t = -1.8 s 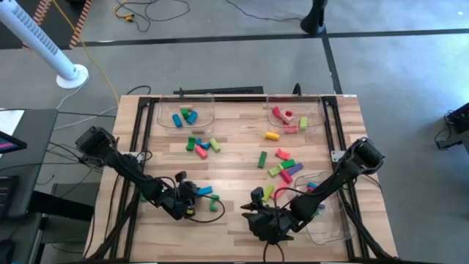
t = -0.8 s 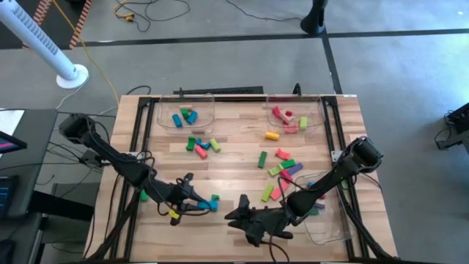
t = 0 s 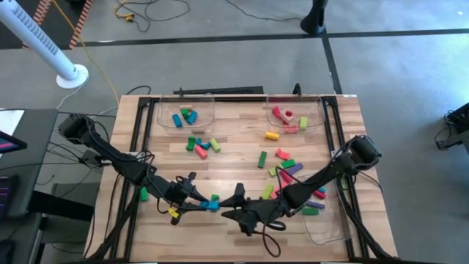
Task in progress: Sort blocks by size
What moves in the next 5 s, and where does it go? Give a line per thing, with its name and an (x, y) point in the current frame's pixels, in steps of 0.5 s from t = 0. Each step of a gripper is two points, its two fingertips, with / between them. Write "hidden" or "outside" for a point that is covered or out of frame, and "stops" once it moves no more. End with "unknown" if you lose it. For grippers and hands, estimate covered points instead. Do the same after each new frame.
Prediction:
long blue block: (210, 205) (210, 205) (211, 204) (211, 204) (211, 203) (211, 203) (211, 203) (238, 203) (280, 198) (309, 204) hidden
robot's left gripper: (208, 203)/(207, 209) (209, 202)/(208, 208) (210, 203)/(208, 209) (211, 202)/(209, 208) (211, 201)/(209, 207) (211, 202)/(209, 207) (211, 202)/(208, 208) (208, 201)/(204, 211) (205, 197)/(203, 208) stops
robot's right gripper: (222, 214)/(219, 204) (218, 209)/(215, 199) (217, 206)/(215, 200) (217, 207)/(215, 203) (217, 212)/(214, 205) (216, 208)/(214, 203) (219, 210)/(217, 206) (240, 211)/(239, 207) (283, 201)/(284, 196) (310, 209)/(310, 203) (329, 210)/(331, 204)

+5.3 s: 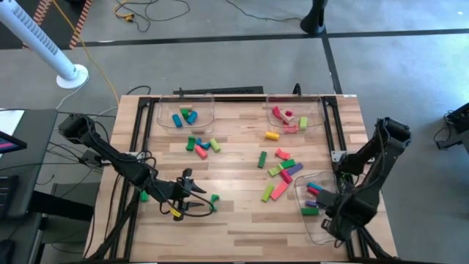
robot's left gripper: (206, 194)/(204, 204) (206, 193)/(204, 204) (206, 193)/(204, 204) (206, 193)/(204, 203) (205, 193)/(203, 203) (197, 192)/(196, 202) (154, 192)/(154, 202) (141, 190)/(142, 206) (137, 185)/(137, 200) (144, 188)/(143, 203) (152, 185)/(150, 200)
robot's right gripper: (330, 209)/(332, 204) (323, 211)/(327, 201) (323, 211)/(327, 201) (318, 207)/(322, 196) (294, 202)/(296, 190) (271, 211)/(270, 199) (263, 207)/(262, 196) stops

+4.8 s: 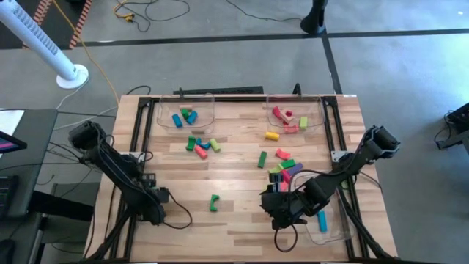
robot's left gripper: (149, 188)/(148, 203) (149, 183)/(147, 198) (162, 185)/(155, 197) (174, 184)/(167, 194) (174, 181)/(169, 193) (170, 182)/(167, 194) (168, 184)/(167, 196) (168, 191)/(168, 192) (168, 189)/(167, 195) (161, 188)/(160, 196) (165, 190)/(163, 198)

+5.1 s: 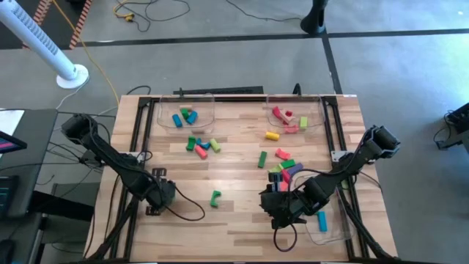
green cylinder block: hidden (169, 194) (169, 194) (170, 194) (172, 194) (183, 191) (197, 183) (208, 185) (208, 176) (199, 140) (192, 111)
robot's left gripper: (165, 190)/(163, 198) (164, 188)/(162, 198) (165, 187)/(163, 197) (165, 186)/(163, 195) (167, 190)/(166, 195) (179, 187)/(177, 193) (196, 177)/(195, 184) (204, 178)/(203, 184) (209, 178)/(209, 184) (195, 135)/(196, 141) (184, 107)/(186, 112)
robot's right gripper: (260, 205)/(260, 194) (260, 206)/(260, 194) (260, 205)/(259, 194) (260, 205)/(259, 194) (260, 205)/(259, 193) (259, 205)/(258, 194) (238, 205)/(236, 194) (223, 196)/(222, 184) (224, 196)/(223, 185) (229, 194)/(229, 183) (231, 203)/(231, 191)

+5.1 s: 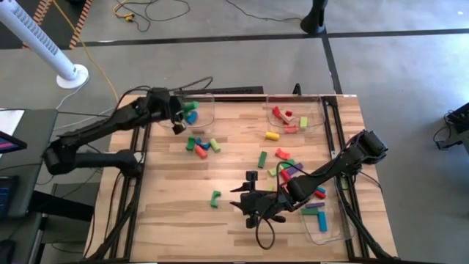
green cylinder block: (191, 106) (195, 102) (199, 101) (198, 103) (199, 106) (200, 111) (202, 116) stops
robot's left gripper: (185, 106)/(187, 111) (191, 103)/(193, 107) (193, 104)/(195, 108) (193, 107)/(195, 111) (193, 107)/(196, 112) (194, 106)/(197, 113) (196, 105)/(199, 113) (193, 118)/(194, 128) (184, 161)/(181, 172) (189, 170)/(186, 180) (198, 176)/(196, 187)
robot's right gripper: (231, 203)/(231, 191) (231, 202)/(231, 191) (231, 204)/(231, 192) (231, 204)/(231, 192) (231, 204)/(231, 192) (231, 204)/(231, 192) (232, 204)/(232, 192) (233, 203)/(233, 192) (235, 202)/(234, 191) (235, 199)/(235, 188) (230, 192)/(230, 182)

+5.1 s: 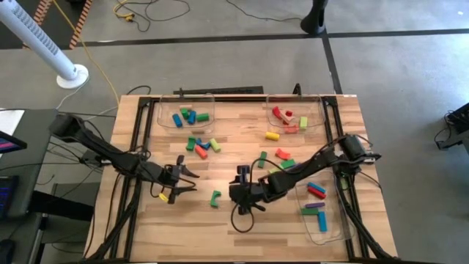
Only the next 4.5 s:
robot's left gripper: (200, 178)/(198, 189) (205, 183)/(204, 194) (210, 187)/(209, 197) stops
robot's right gripper: (230, 193)/(230, 182) (243, 186)/(244, 176) (261, 165)/(266, 158) (260, 159)/(267, 152) (265, 154)/(273, 149) (243, 162)/(248, 156) (252, 181)/(256, 174) (251, 162)/(257, 158) (247, 165)/(254, 160) (253, 160)/(261, 157)

